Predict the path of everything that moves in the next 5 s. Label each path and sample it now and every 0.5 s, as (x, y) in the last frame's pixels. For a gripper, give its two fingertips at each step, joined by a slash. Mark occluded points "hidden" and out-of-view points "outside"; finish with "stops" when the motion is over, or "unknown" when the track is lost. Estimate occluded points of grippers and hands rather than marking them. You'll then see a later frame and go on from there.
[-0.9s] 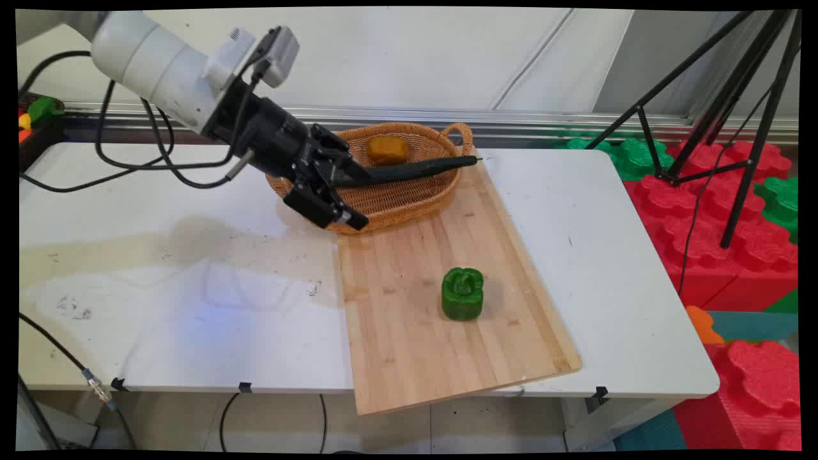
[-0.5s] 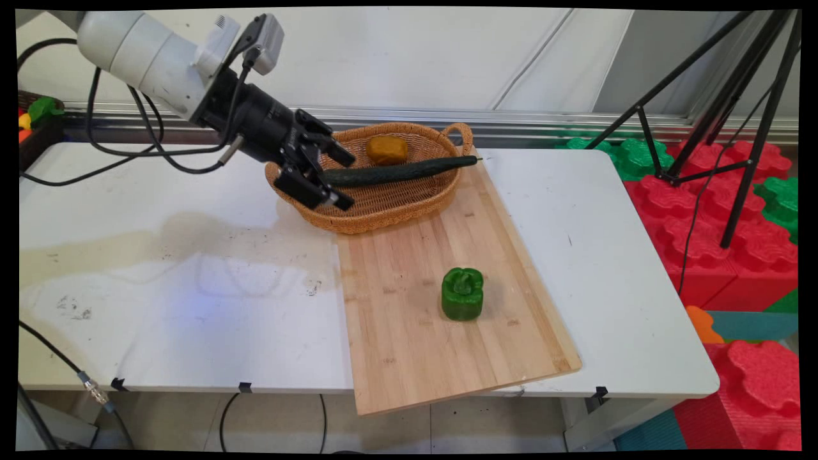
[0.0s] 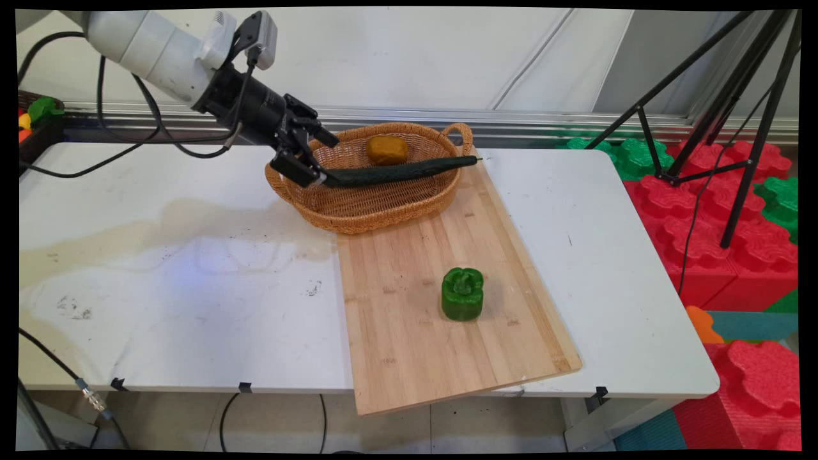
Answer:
dark green cucumber: (395, 172) (395, 172) (395, 172) (395, 172) (395, 172) (395, 172) (393, 161) (389, 140) (382, 123) (379, 126) (387, 164)
black robot gripper: (323, 180)/(336, 143) (331, 172)/(343, 135) (352, 175)/(365, 141) (366, 177)/(376, 150) (376, 178)/(383, 159) (386, 179)/(390, 167) (384, 168)/(389, 155) (378, 148)/(384, 134) (369, 131)/(376, 117) (366, 134)/(374, 120) (379, 172)/(386, 158)

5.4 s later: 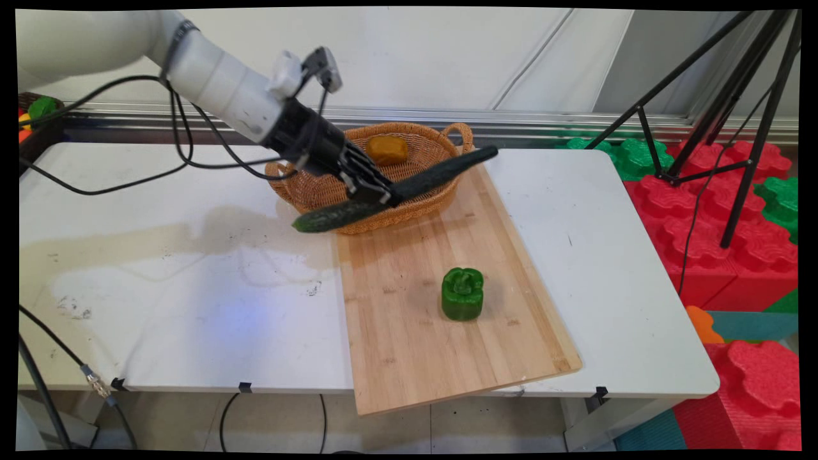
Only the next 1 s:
dark green cucumber: (392, 194) (415, 217) (424, 238)
black robot gripper: (390, 202)/(395, 188) (415, 226)/(419, 213) (425, 246)/(428, 234)

